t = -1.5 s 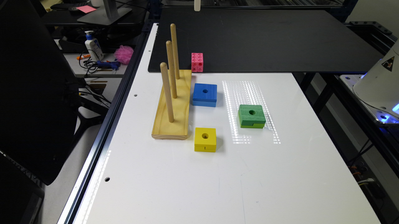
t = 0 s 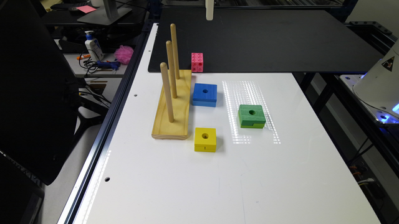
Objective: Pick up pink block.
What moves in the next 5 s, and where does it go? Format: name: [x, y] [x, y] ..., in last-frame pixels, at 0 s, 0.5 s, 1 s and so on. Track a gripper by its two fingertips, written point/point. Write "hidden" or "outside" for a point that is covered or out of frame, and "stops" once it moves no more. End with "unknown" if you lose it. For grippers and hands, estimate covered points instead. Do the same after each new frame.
pink block: [198, 62] [198, 62] [198, 62] [198, 62] [198, 62] [198, 62] [198, 62] [197, 62] [197, 57] [197, 48] [198, 42]
white robot gripper: [209, 19]/[209, 7] [209, 36]/[209, 22] [207, 47]/[207, 32] [203, 53]/[203, 38] [201, 61]/[201, 45] [200, 66]/[200, 50] [198, 71]/[198, 54] [197, 73]/[198, 59] [197, 68]/[198, 57] [197, 59]/[198, 49] [198, 53]/[198, 44]

